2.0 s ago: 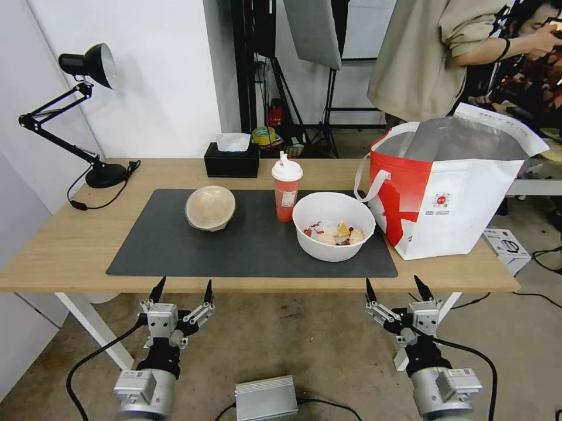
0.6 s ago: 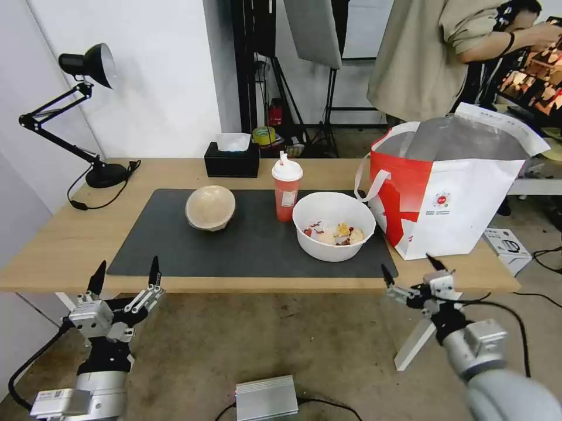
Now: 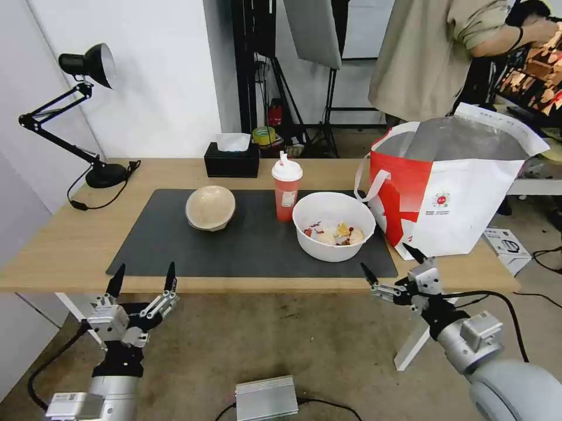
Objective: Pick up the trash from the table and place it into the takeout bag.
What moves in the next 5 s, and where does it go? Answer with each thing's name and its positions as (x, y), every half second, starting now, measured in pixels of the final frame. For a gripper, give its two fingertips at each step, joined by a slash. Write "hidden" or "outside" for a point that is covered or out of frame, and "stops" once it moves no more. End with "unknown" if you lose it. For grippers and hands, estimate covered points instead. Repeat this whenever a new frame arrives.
red cup with white lid: (286, 189) (286, 189) (286, 189) (286, 189) (286, 189) (286, 189) (286, 189) (286, 189) (285, 188) (284, 188) (257, 190)
robot's left gripper: (122, 268)/(173, 265) (132, 276)/(180, 274) (139, 280)/(186, 278) (137, 285)/(184, 282) (134, 290)/(180, 286) (132, 293)/(178, 288) (127, 290)/(172, 284) stops
robot's right gripper: (405, 246)/(364, 265) (375, 226)/(340, 252) (351, 212)/(322, 238) (338, 209)/(311, 233) (332, 209)/(307, 228) (319, 214)/(297, 236) (319, 218)/(298, 240) (317, 223)/(296, 244) (312, 227)/(297, 243) (304, 233)/(301, 237) (301, 235)/(300, 236)

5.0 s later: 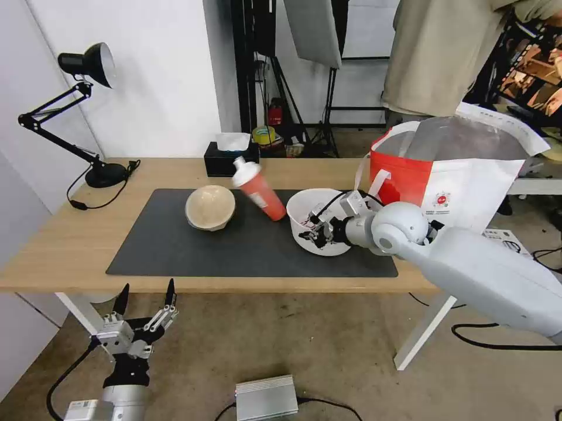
white takeout bowl with food scraps: (324, 222) (325, 227) (332, 227) (347, 223) (362, 212) (386, 184) (414, 139) (463, 93) (476, 94) (487, 100) (471, 106)
red cup with white lid: (258, 189) (255, 189) (265, 184) (271, 182) stops
robot's left gripper: (127, 288)/(173, 282) (125, 289)/(172, 283) (124, 291)/(172, 286) (125, 290)/(173, 285) (129, 289)/(177, 285) (133, 288)/(181, 285) (133, 290)/(181, 287) (133, 289)/(181, 287) (134, 287)/(182, 285) (141, 288)/(188, 287) (143, 291)/(189, 290)
robot's right gripper: (301, 235)/(301, 235) (297, 239)/(297, 240) (303, 239)/(303, 239) (316, 239)/(316, 240) (329, 231)/(329, 231) (352, 208)/(352, 208) (369, 164)/(369, 164) (416, 110)/(416, 110) (437, 106)/(437, 106) (439, 114)/(438, 114) (426, 116)/(426, 116)

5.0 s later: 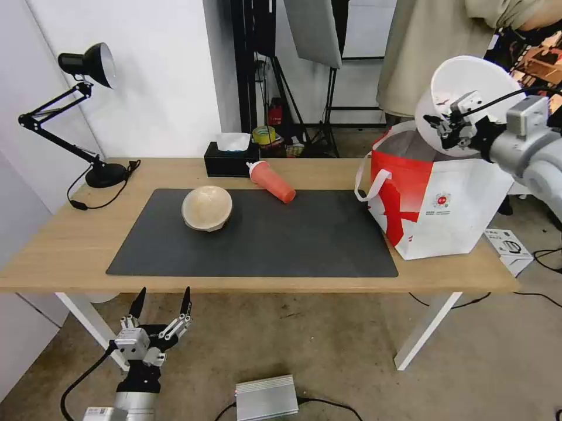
white takeout bowl with food scraps: (470, 106) (454, 113) (436, 145) hidden hidden hidden hidden hidden hidden hidden hidden
robot's left gripper: (144, 291)/(189, 290) (146, 295)/(190, 293) (147, 297)/(191, 295) (148, 296)/(192, 294) (145, 294)/(190, 293) (143, 289)/(188, 288) (145, 294)/(191, 295) (131, 290)/(181, 289) (133, 283)/(185, 284) (134, 282)/(187, 284) (138, 282)/(191, 285)
robot's right gripper: (425, 116)/(425, 116) (414, 122)/(414, 122) (420, 121)/(412, 127) (437, 114)/(408, 133) (441, 107)/(402, 133) (427, 92)/(385, 116) (387, 110)/(348, 130) (344, 119)/(308, 136) (320, 133)/(288, 148) (304, 140)/(274, 155) (297, 150)/(270, 164)

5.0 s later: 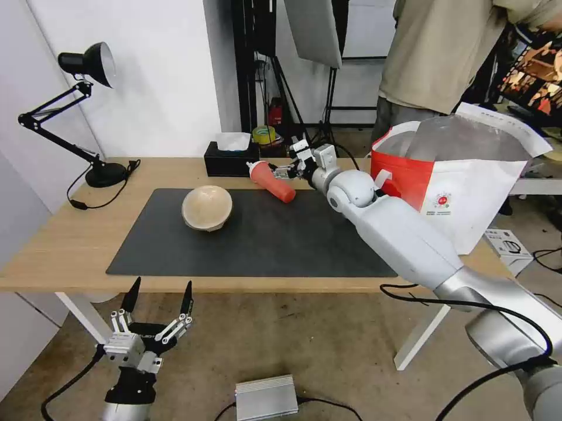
robot's left gripper: (138, 282)/(191, 285) (143, 282)/(194, 286) (146, 284)/(196, 288) (148, 285)/(198, 289) (149, 286)/(198, 290) (148, 287)/(198, 291) stops
robot's right gripper: (297, 150)/(270, 164) (296, 157)/(271, 172) (293, 166)/(268, 180) (293, 172)/(269, 186) (297, 176)/(273, 189) (297, 180)/(273, 193) (298, 181)/(274, 194) (296, 184)/(275, 196) (292, 186)/(280, 193) stops

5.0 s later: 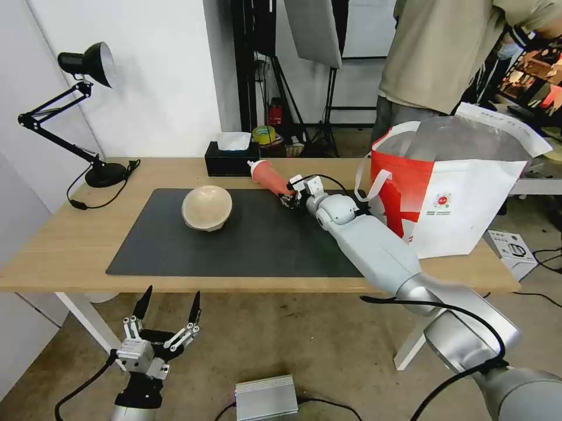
red cup with white lid: (272, 180) (269, 173) (262, 138) (256, 103) (299, 81) (354, 62) (403, 82) (434, 94) (447, 104) (455, 116) (455, 125)
robot's left gripper: (150, 290)/(199, 295) (152, 289)/(201, 295) (153, 287)/(202, 293) (156, 287)/(204, 293) (159, 285)/(207, 293) (161, 283)/(209, 293) (167, 287)/(214, 298) (172, 288)/(218, 299) (173, 292)/(218, 303) stops
robot's right gripper: (292, 188)/(280, 194) (292, 181)/(279, 189) (278, 155)/(265, 165) (281, 117)/(266, 130) (326, 82)/(308, 97) (390, 78)/(371, 94) (446, 89)/(426, 109) (472, 94)/(453, 116) (486, 98)/(469, 121) (491, 109)/(476, 131) (490, 120)/(475, 141)

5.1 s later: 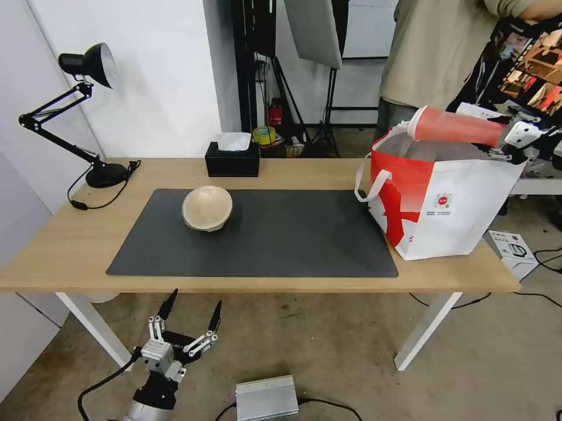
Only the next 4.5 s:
red cup with white lid: (455, 127) (443, 162) hidden hidden hidden hidden hidden hidden hidden hidden
robot's left gripper: (175, 293)/(220, 304) (177, 291)/(222, 303) (175, 291)/(220, 303) (174, 290)/(220, 301) (171, 287)/(218, 299) (169, 279)/(216, 291) (165, 272)/(214, 284) (164, 270)/(214, 282) (163, 270)/(214, 282) (160, 267)/(211, 279)
robot's right gripper: (490, 120)/(475, 142) (498, 114)/(471, 151) (502, 109)/(471, 151) (497, 100)/(463, 143) (471, 84)/(431, 124) (455, 82)/(408, 112) (438, 117)/(390, 141) (420, 163)/(375, 184) (414, 179)/(368, 200) (405, 217)/(361, 237)

